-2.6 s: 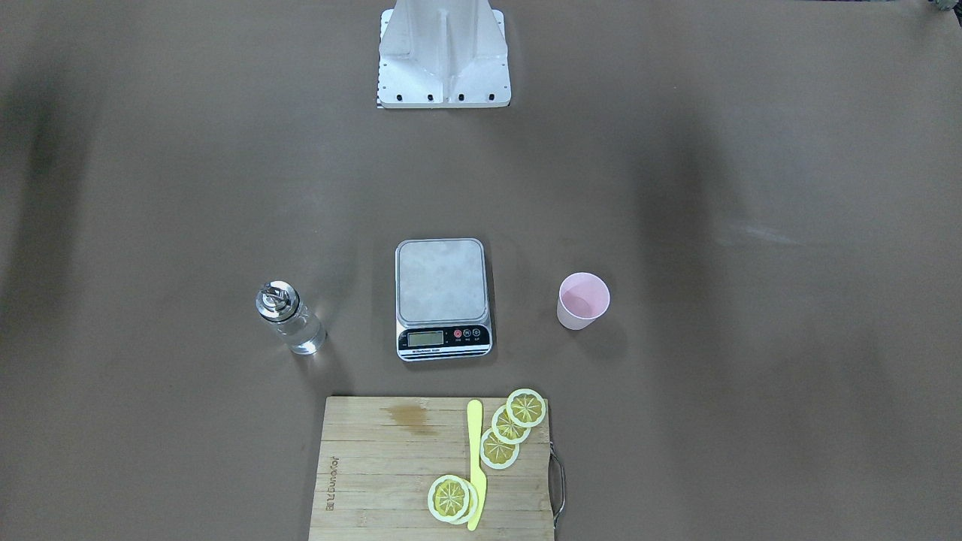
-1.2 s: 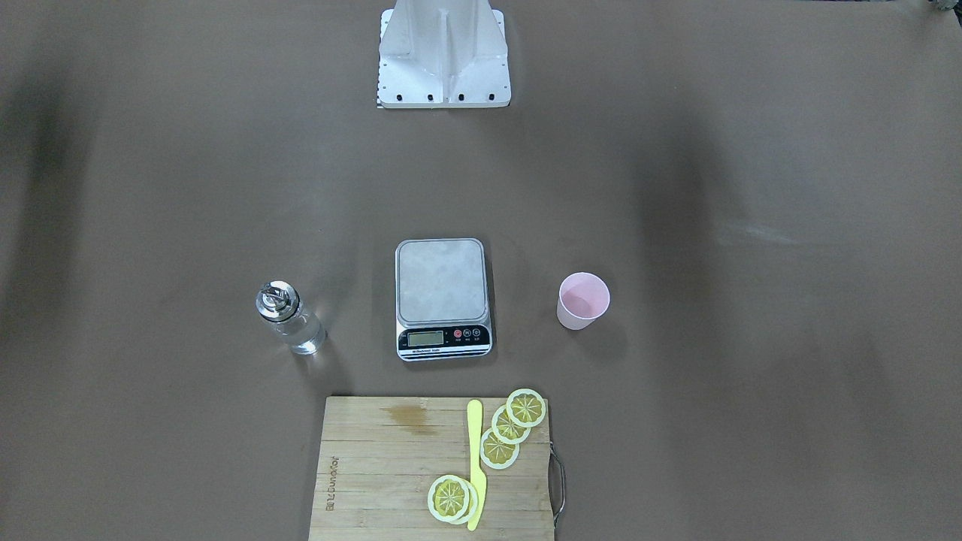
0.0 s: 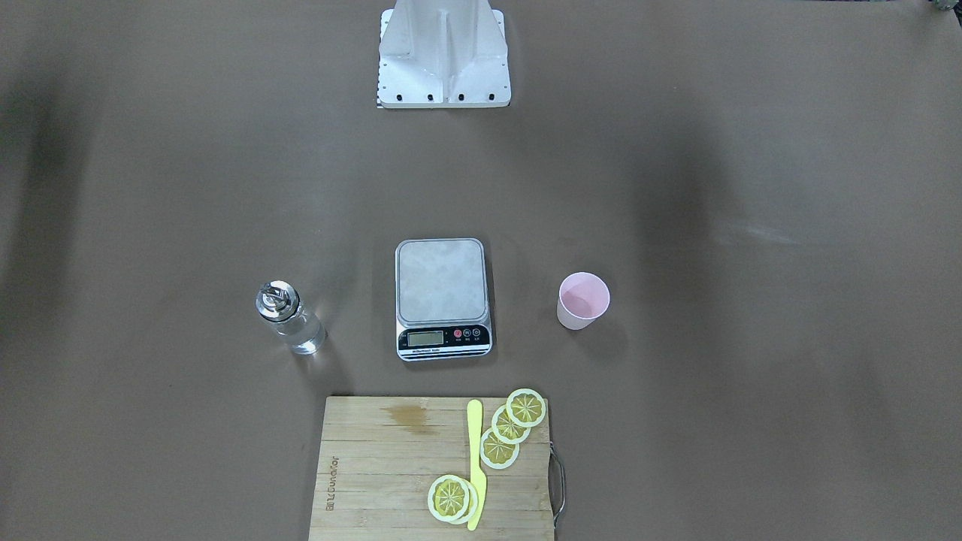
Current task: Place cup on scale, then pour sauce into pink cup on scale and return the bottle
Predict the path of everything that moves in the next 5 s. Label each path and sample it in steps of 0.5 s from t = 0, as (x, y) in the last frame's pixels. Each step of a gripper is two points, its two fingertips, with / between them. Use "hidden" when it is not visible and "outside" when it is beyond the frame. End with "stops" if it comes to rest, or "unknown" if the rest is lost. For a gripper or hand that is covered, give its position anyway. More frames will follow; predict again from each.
pink cup: (582, 301) (582, 301) (582, 301) (582, 301) (582, 301) (581, 300) (580, 300) (579, 299) (513, 305) (460, 297) (443, 281)
robot's left gripper: outside outside outside/(955, 228) (798, 245)/(739, 253) (672, 282)/(619, 292) (631, 291)/(583, 302) (610, 295)/(590, 299) (599, 294)/(598, 294) (553, 292)/(551, 293) (469, 290)/(468, 290) (464, 277)/(463, 278)

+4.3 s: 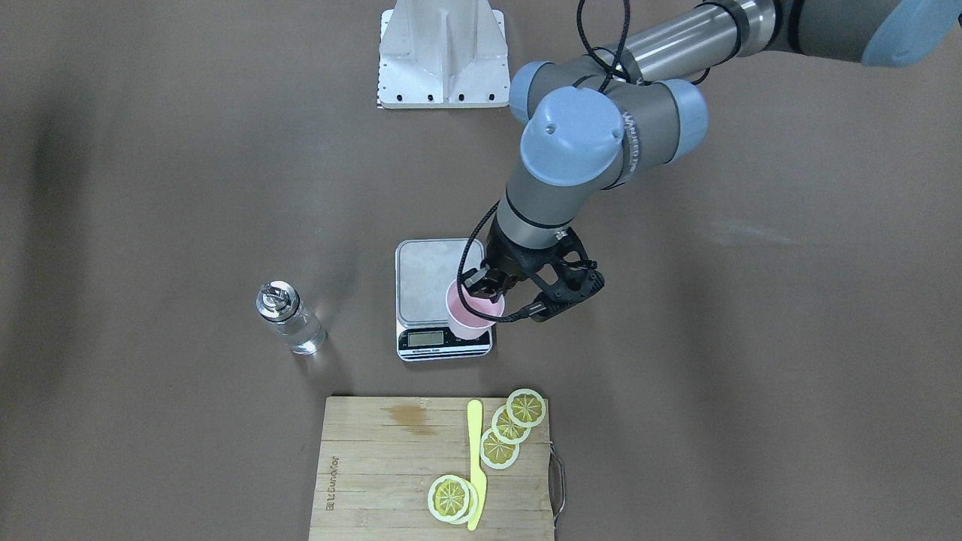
pink cup: (473, 308) (446, 285) (442, 279) (441, 276) stops
robot's left gripper: (497, 295)/(495, 296) (463, 282)/(461, 283) (467, 272)/(466, 272) (462, 261)/(457, 263) (484, 236)/(443, 252) (562, 240)/(506, 261) (637, 264)/(579, 285) (682, 273)/(623, 291) (705, 277)/(644, 291) (710, 281)/(649, 293) (711, 283)/(649, 295)
robot's right gripper: outside outside outside outside outside outside (99, 185)/(24, 202) (207, 199)/(138, 211) (283, 210)/(221, 219) (306, 243)/(248, 255) (310, 261)/(251, 277)

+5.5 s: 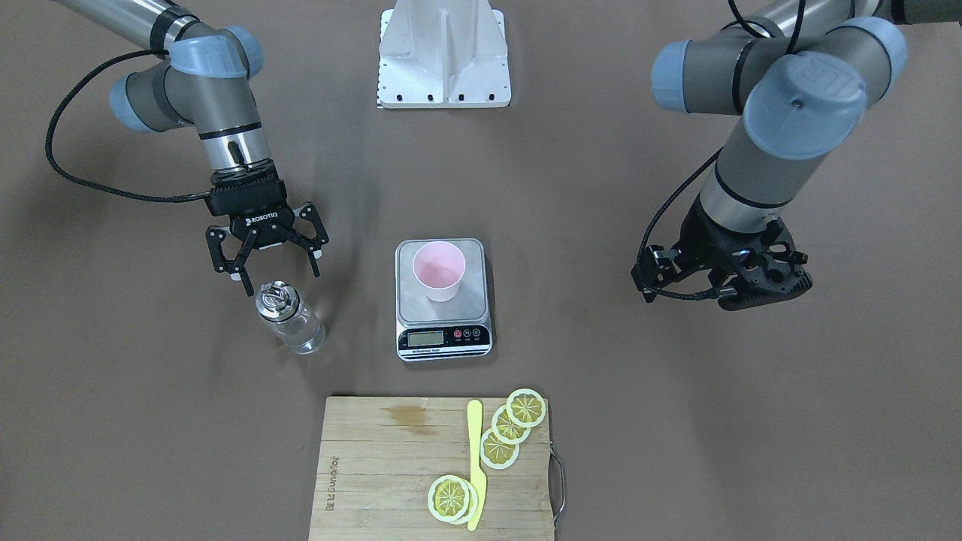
clear glass bottle with metal spout: (292, 319) (292, 319) (292, 319) (292, 319) (292, 319) (294, 318) (293, 315) (286, 311) (288, 305) (310, 296) (322, 287)
robot's left gripper: (710, 284)/(649, 295) (710, 284)/(648, 295) (710, 284)/(648, 296) (710, 284)/(649, 296) (711, 285)/(649, 296) (711, 285)/(649, 297) (711, 285)/(650, 297) (711, 284)/(650, 296) (752, 293)/(689, 302) (806, 298)/(741, 305) (817, 298)/(754, 305)
robot's right gripper: (314, 276)/(253, 292) (306, 286)/(246, 302) (316, 296)/(258, 314) (319, 303)/(262, 323) (320, 304)/(264, 325) (322, 306)/(267, 327) (316, 317)/(275, 333) (296, 326)/(251, 342) (315, 302)/(270, 311) (343, 289)/(306, 292) (333, 291)/(305, 287)

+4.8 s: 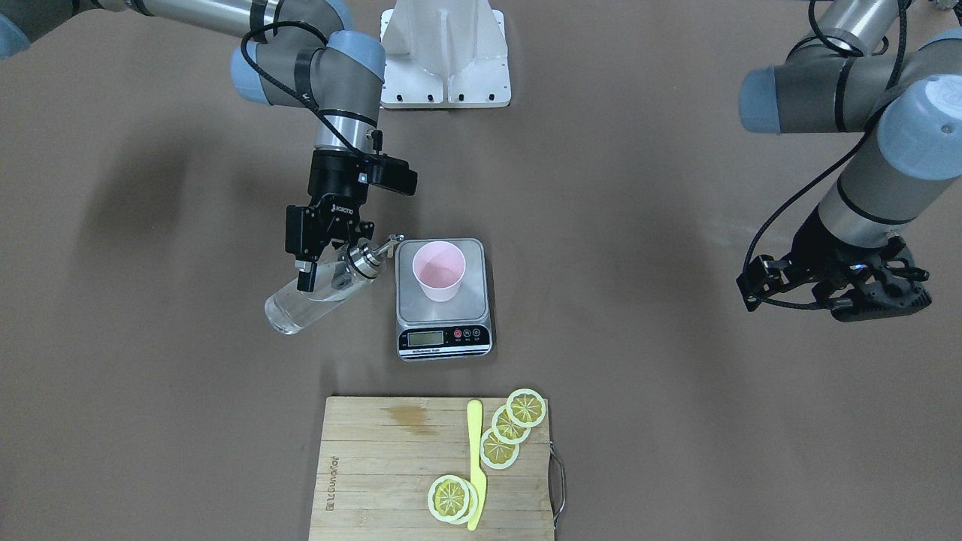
clear glass bottle with metal spout: (323, 290) (324, 285) (328, 282) (332, 279) (336, 276) (328, 280) (295, 285) (247, 286) (218, 291) (215, 293) (226, 289)
robot's left gripper: (814, 298)/(750, 305) (819, 299)/(757, 306) (823, 302)/(761, 310) (826, 304)/(765, 313) stops
robot's right gripper: (336, 293)/(304, 292) (327, 290)/(304, 282) (326, 296)/(312, 283) (330, 289)/(322, 272) (335, 285)/(323, 268) (343, 293)/(318, 282) (302, 286)/(259, 280) (266, 291)/(216, 290) (237, 299)/(187, 301) (238, 296)/(191, 299) (243, 294)/(197, 301)

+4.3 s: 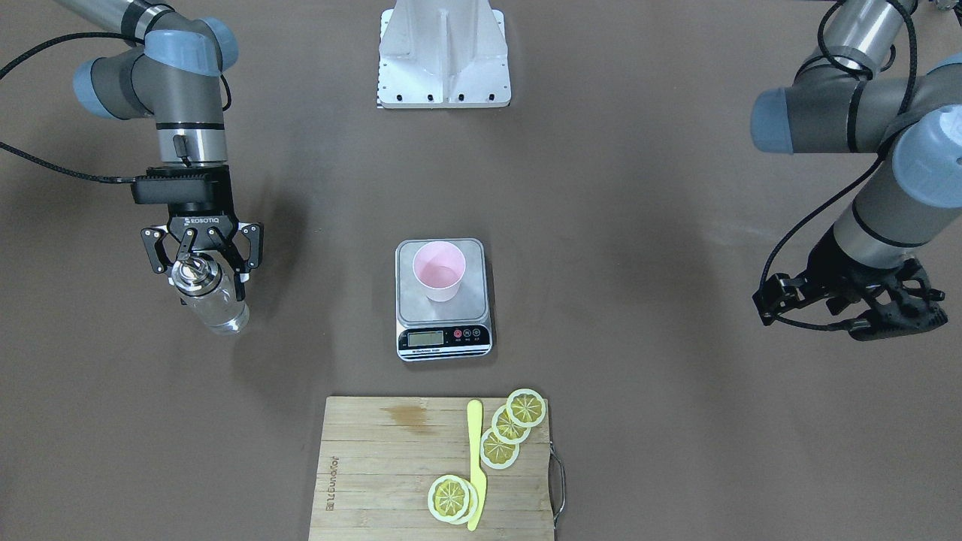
clear glass bottle with metal spout: (210, 295) (221, 291) (231, 288) (242, 284) (233, 289) (230, 294) stops
robot's right gripper: (237, 299)/(189, 301) (238, 294)/(191, 300) (251, 291)/(206, 300) (266, 283)/(223, 295) (260, 288)/(217, 299) (253, 296)/(211, 306) (253, 299)/(211, 309) (254, 299)/(212, 310) (253, 301)/(211, 311) (262, 291)/(202, 306) (252, 264)/(192, 280)

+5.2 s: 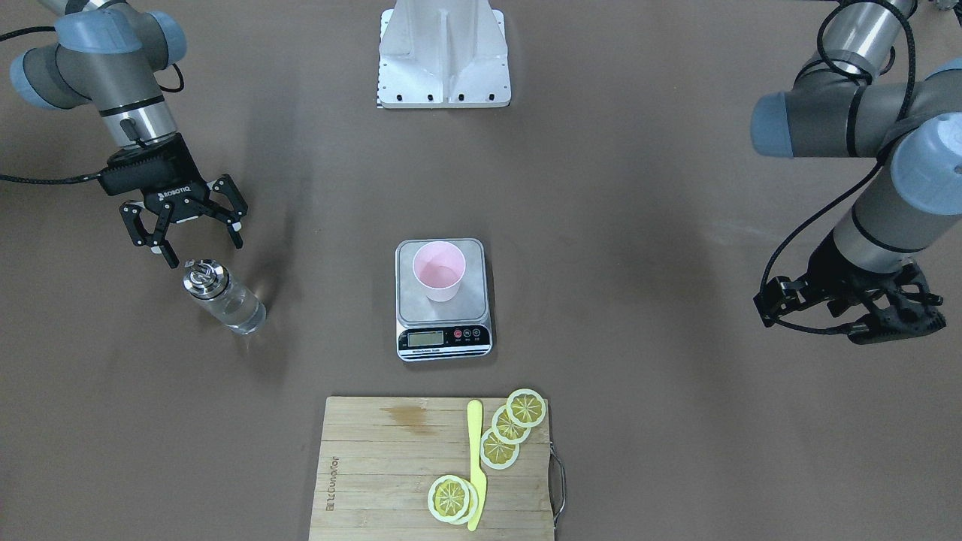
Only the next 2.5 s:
robot's left gripper: (829, 312)/(767, 320) (828, 312)/(766, 320) (845, 315)/(780, 323) outside/(904, 328) outside outside
robot's right gripper: (239, 245)/(180, 262) (207, 202)/(143, 217) (101, 215)/(24, 229) outside outside outside

